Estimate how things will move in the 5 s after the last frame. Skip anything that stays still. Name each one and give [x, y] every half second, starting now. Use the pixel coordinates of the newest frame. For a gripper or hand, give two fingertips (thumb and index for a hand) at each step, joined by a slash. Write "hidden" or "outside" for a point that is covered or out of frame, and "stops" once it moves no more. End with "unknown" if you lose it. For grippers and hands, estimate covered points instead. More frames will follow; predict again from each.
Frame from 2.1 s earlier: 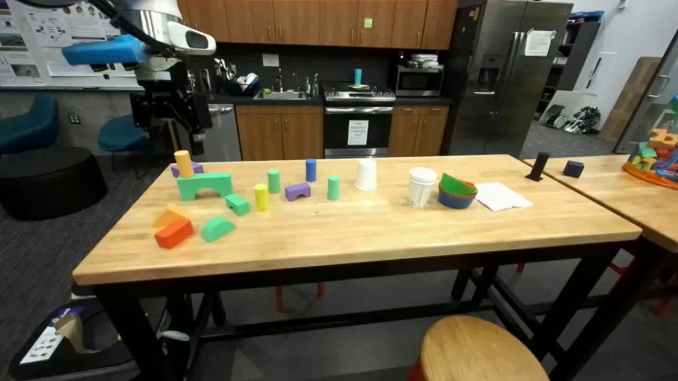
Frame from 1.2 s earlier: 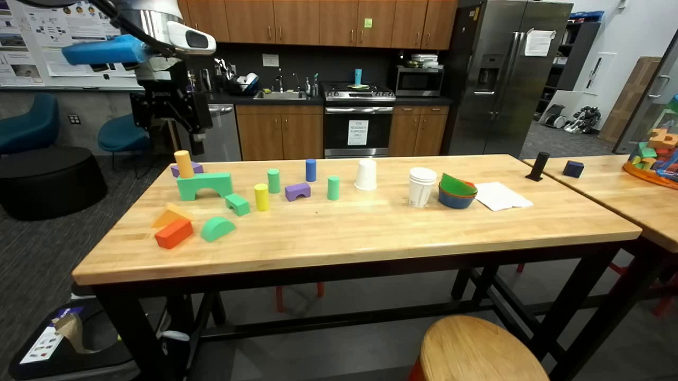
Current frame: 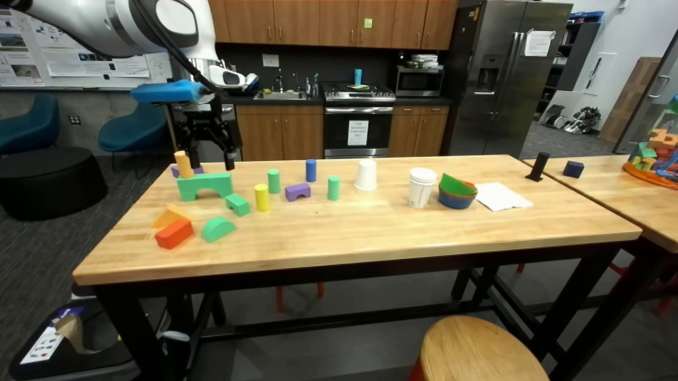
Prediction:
gripper: [230, 171]/[199, 169] [241, 163]/[211, 162] [254, 156]/[225, 156] [255, 151]/[223, 154] [258, 149]/[223, 155] [253, 148]/[217, 155] [251, 151]/[215, 159] [249, 162]/[220, 171] [249, 164]/[221, 173] [250, 164]/[222, 173] [252, 155]/[236, 167]

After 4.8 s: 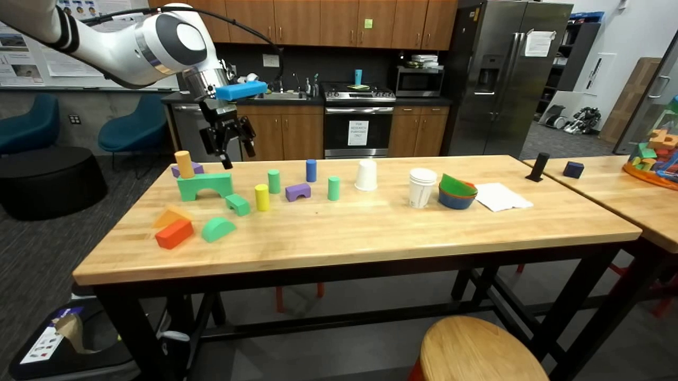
gripper: [252, 158]/[231, 169] [251, 155]/[240, 167] [243, 158]/[233, 170] [226, 159]/[221, 172] [248, 171]/[242, 183] [255, 177]/[248, 188] [252, 175]/[247, 186] [246, 171]/[244, 183] [246, 171]/[244, 183] [256, 165]/[255, 177] [272, 172]/[271, 184]

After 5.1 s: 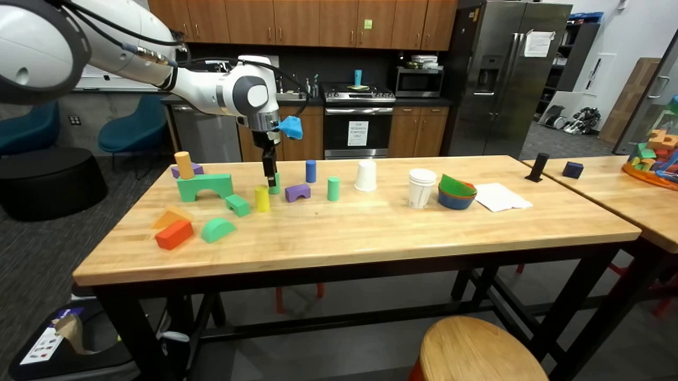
gripper: [273, 173]/[272, 185] [279, 169]/[278, 181] [283, 168]/[280, 179] [278, 170]/[273, 180] [269, 174]/[264, 185] [268, 176]/[262, 187] [263, 186]/[256, 196] [261, 184]/[255, 195] [261, 179]/[255, 191] [261, 171]/[255, 183] [258, 174]/[251, 186]

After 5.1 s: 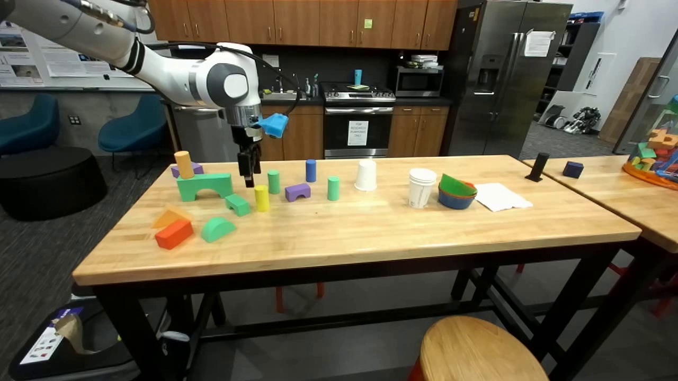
gripper: [257, 174]/[251, 187] [258, 177]/[253, 190] [257, 182]/[252, 196] [257, 184]/[254, 197] [259, 186]/[259, 200] [259, 190]/[260, 203] [259, 193]/[260, 206] [260, 189]/[260, 202] [259, 186]/[259, 200] [262, 188]/[262, 201] [266, 189]/[265, 200]

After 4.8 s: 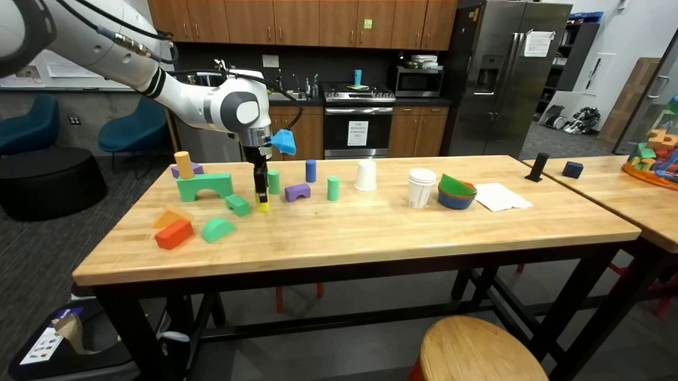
yellow cylinder block: [262, 198] [261, 199] [259, 200] [257, 201] [252, 198] [240, 185] [230, 177] [227, 175] [221, 164] [214, 149] [215, 150]
gripper: [265, 187]/[264, 201] [266, 192]/[265, 199] [265, 194]/[263, 200] [261, 196]/[260, 201] [258, 193]/[256, 198] [246, 179]/[244, 185] [233, 168]/[231, 173] [233, 169]/[231, 174] [226, 157]/[225, 163] [218, 143]/[218, 148] [220, 144]/[219, 149]

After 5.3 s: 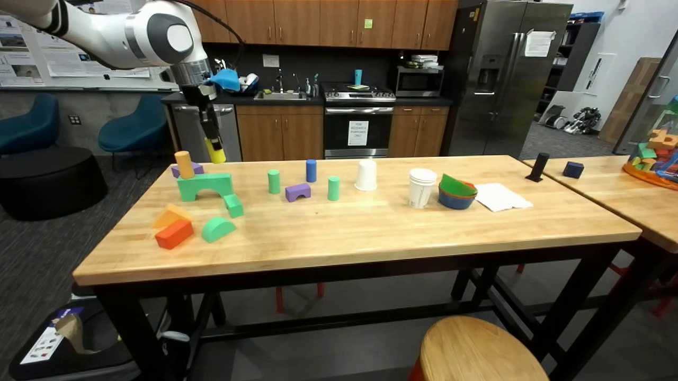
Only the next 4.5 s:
yellow cylinder block: [215, 150] [212, 156] [208, 158] [205, 157] [204, 157] [202, 158] [199, 160] stops
human hand on the left: outside outside outside outside outside outside outside [547, 96]/[545, 98] [552, 103]/[550, 105] [557, 107]/[555, 109]
human hand on the right: outside outside outside outside outside outside [579, 83]/[581, 85] [584, 98]/[586, 101] [598, 105]/[599, 107] [608, 112]/[610, 115]
gripper: [219, 145]/[219, 150] [216, 150]/[216, 155] [212, 153]/[212, 158] [210, 151]/[210, 156] [208, 150]/[209, 155] [206, 152]/[206, 157] [204, 154]/[204, 159] stops

